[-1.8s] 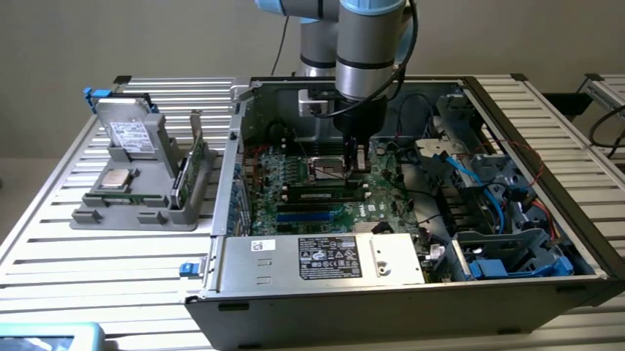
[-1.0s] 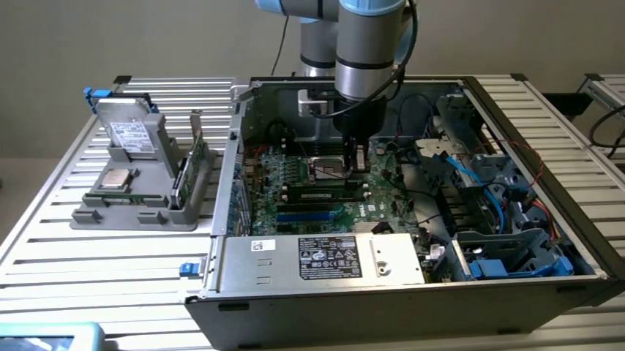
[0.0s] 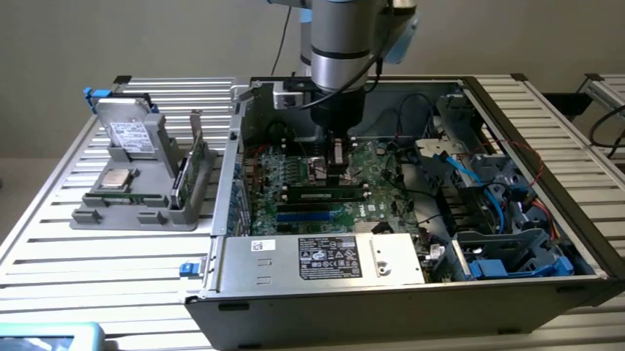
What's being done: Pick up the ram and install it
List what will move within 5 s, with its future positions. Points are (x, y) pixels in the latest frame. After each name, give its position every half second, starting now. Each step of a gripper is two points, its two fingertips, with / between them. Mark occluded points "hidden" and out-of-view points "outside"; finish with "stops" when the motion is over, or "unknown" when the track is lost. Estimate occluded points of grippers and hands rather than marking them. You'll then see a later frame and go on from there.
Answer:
gripper: (332, 183)/(332, 183) (319, 184)/(319, 184) (316, 185)/(316, 185) (315, 186)/(315, 186) (314, 187)/(314, 188) (314, 188)/(314, 188) (314, 188)/(314, 189) (314, 189)/(314, 189) (314, 190)/(314, 190) (314, 189)/(314, 189) (320, 186)/(320, 186)

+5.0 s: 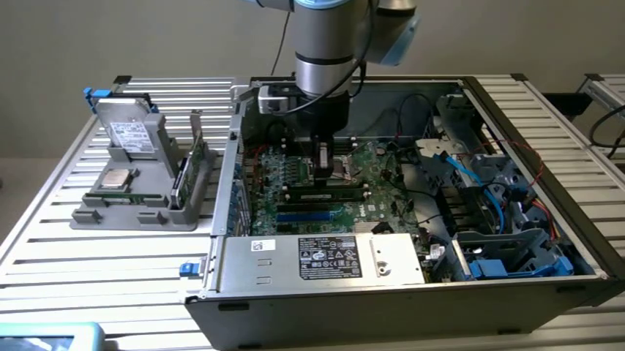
gripper: (320, 186)/(320, 186) (328, 185)/(328, 185) stops

